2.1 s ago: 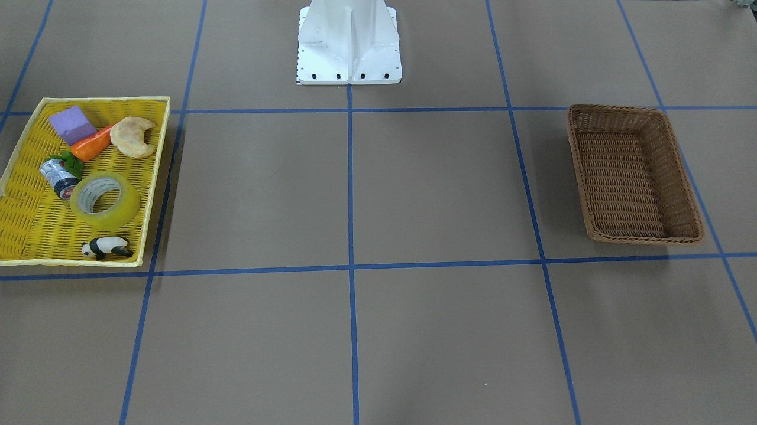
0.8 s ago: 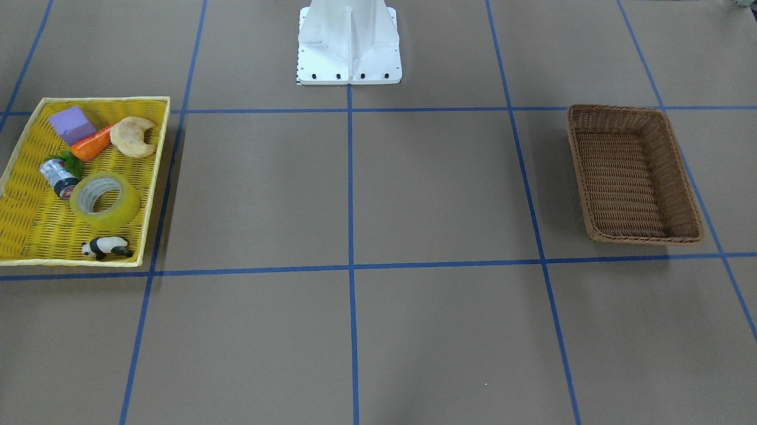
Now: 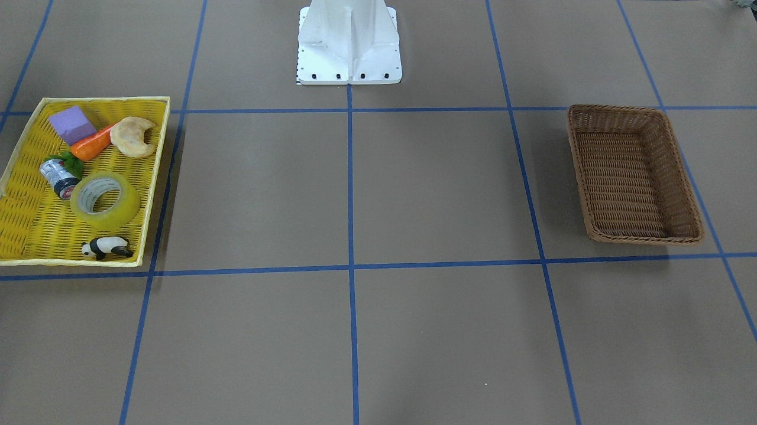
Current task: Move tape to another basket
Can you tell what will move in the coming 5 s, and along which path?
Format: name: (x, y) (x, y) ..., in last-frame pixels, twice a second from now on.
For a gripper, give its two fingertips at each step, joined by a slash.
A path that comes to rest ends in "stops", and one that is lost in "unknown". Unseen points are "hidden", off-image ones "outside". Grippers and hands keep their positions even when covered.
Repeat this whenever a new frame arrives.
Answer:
yellow tape roll: (104, 201) (104, 201) (104, 201) (104, 199) (105, 197) (105, 194) (99, 196) (85, 204) (140, 209) (252, 210) (352, 209)
robot's right gripper: outside outside (48, 190)/(5, 217) (76, 192)/(35, 214) (98, 192)/(59, 213) (93, 201)/(77, 209) (83, 205)/(73, 210) (59, 216)/(48, 222) (112, 235)/(100, 241) (238, 222)/(227, 228) (341, 227)/(330, 231)

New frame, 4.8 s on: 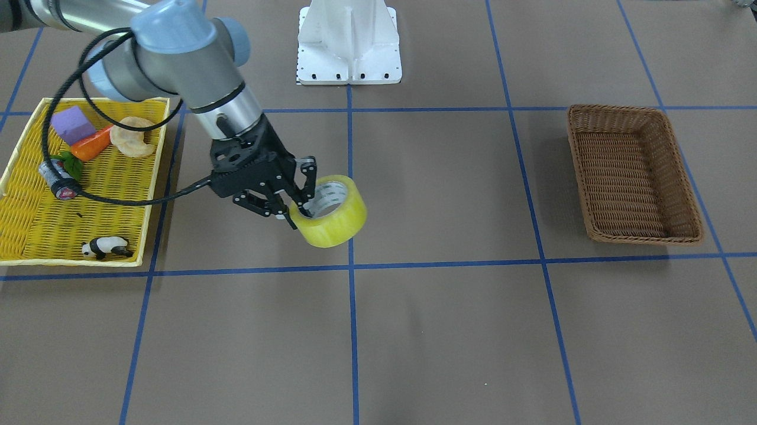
yellow tape roll: (328, 211) (402, 206) (453, 198) (462, 188) (470, 177) (476, 169) (476, 167) (476, 164) (476, 162) stops
robot's left gripper: outside outside/(733, 179) (655, 209)/(615, 170) (602, 188)/(570, 142) (577, 184)/(546, 138) (610, 219)/(565, 185) (616, 190)/(569, 166) (538, 176)/(498, 149) (510, 179)/(478, 143) (499, 171)/(469, 135) (486, 164)/(467, 141)
robot's right gripper: (308, 222)/(297, 227) (398, 228)/(386, 233) (438, 207)/(426, 212) (448, 195)/(437, 201) (456, 183)/(445, 189) (455, 183)/(444, 188) (454, 183)/(443, 188) (455, 181)/(444, 186) (455, 171)/(444, 177) (454, 170)/(443, 176) (455, 167)/(437, 177)

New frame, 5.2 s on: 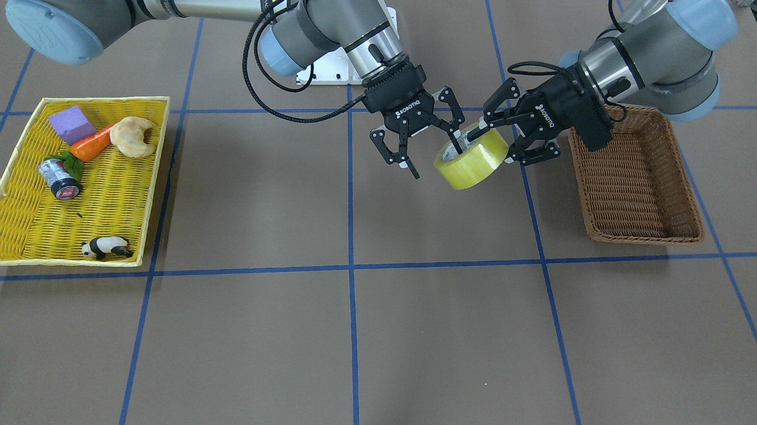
yellow tape roll: (472, 157) (480, 160) (498, 158) (536, 146) (574, 135) (602, 146) (629, 162) (645, 175) (644, 186) stops
robot's left gripper: (485, 164)/(468, 142) (489, 166)/(471, 145) (510, 168)/(493, 147) (567, 153)/(552, 134) (598, 143)/(585, 125) (640, 170)/(629, 158) (649, 169)/(645, 162) (661, 175)/(660, 170) (670, 180)/(665, 172) (677, 183)/(669, 171) (751, 200)/(727, 176)
robot's right gripper: (458, 156)/(421, 177) (443, 122)/(398, 155) (394, 154)/(346, 187) (273, 222)/(219, 251) (154, 280)/(90, 305) (5, 301)/outside outside outside stops

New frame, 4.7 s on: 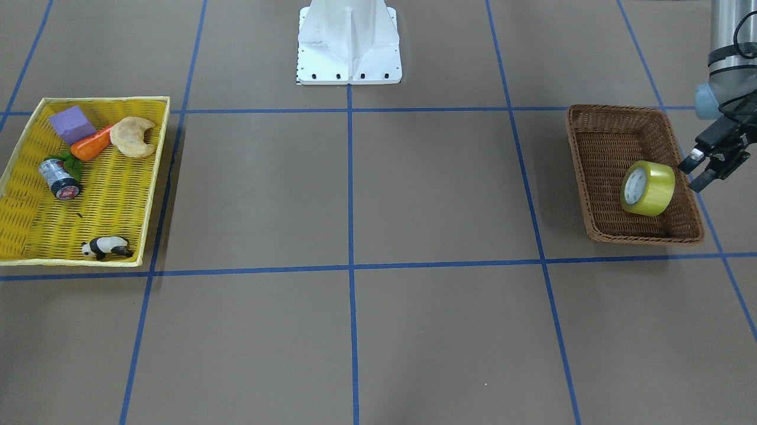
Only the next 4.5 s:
robot's left gripper: (693, 190)/(682, 172) outside/(756, 183) outside outside outside outside outside outside stops

